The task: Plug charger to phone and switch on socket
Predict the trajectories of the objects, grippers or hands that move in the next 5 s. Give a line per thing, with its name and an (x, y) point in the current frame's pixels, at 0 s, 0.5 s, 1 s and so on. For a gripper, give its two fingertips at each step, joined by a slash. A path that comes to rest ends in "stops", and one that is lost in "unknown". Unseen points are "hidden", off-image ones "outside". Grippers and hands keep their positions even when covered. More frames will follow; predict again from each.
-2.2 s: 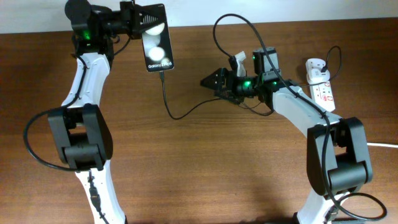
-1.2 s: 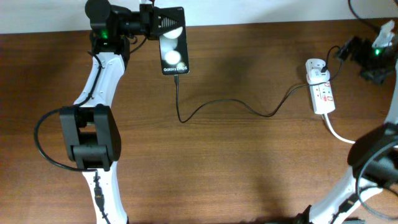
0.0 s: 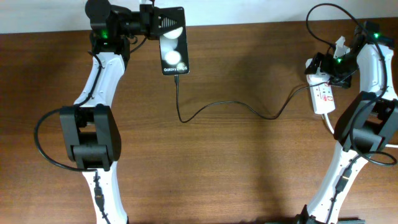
black Galaxy phone: (173, 41) (173, 41) (173, 41) (173, 41) (173, 41) (176, 42) (183, 49) (193, 64) (203, 77) (208, 85) (208, 89)
black charger cable: (252, 110) (252, 112) (252, 113) (252, 112) (252, 112) (253, 112) (255, 114) (257, 117) stops
robot's left gripper: (184, 22)/(184, 22) (184, 23)/(184, 22) (184, 23)/(184, 23) (184, 23)/(184, 23) (184, 23)/(184, 23) (184, 23)/(184, 23) (199, 27)/(199, 27) (194, 49)/(194, 48) (206, 67)/(207, 66) (214, 69)/(214, 69) (212, 79)/(215, 77)
robot's right gripper: (305, 72)/(328, 82) (303, 72)/(325, 81) (302, 73)/(324, 82) (301, 75)/(323, 84) (316, 76)/(339, 86) (343, 71)/(379, 82) (343, 71)/(379, 82) (343, 71)/(379, 82) (342, 71)/(378, 82) stops

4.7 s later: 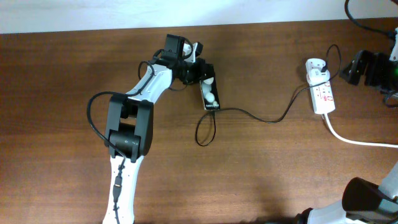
black Galaxy phone: (209, 87) (208, 90) (209, 93) (208, 95) stops
robot's left gripper: (214, 75)/(214, 74) (211, 80)/(217, 78) (206, 84)/(224, 75) (196, 90)/(216, 78) (186, 76)/(211, 68) (181, 77)/(210, 78) (180, 75)/(209, 76) (180, 75)/(209, 76) (156, 76)/(185, 77) (121, 117)/(153, 115) (87, 139)/(119, 130)

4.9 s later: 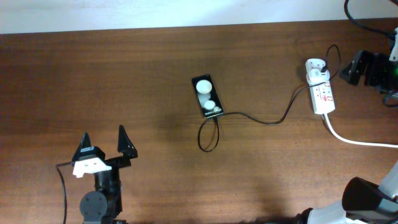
robot's left gripper: (88, 135)/(120, 127) (88, 150)/(119, 139) (94, 146)/(128, 141) (97, 145)/(131, 142) stops
robot's right gripper: (341, 73)/(376, 84) (341, 73)/(376, 85) (341, 73)/(376, 85) (341, 73)/(376, 85) (344, 75)/(380, 86) (326, 58)/(363, 62) (286, 92)/(318, 87) (273, 125)/(305, 115) (268, 140)/(300, 130) (269, 140)/(300, 130) (281, 134)/(313, 132)

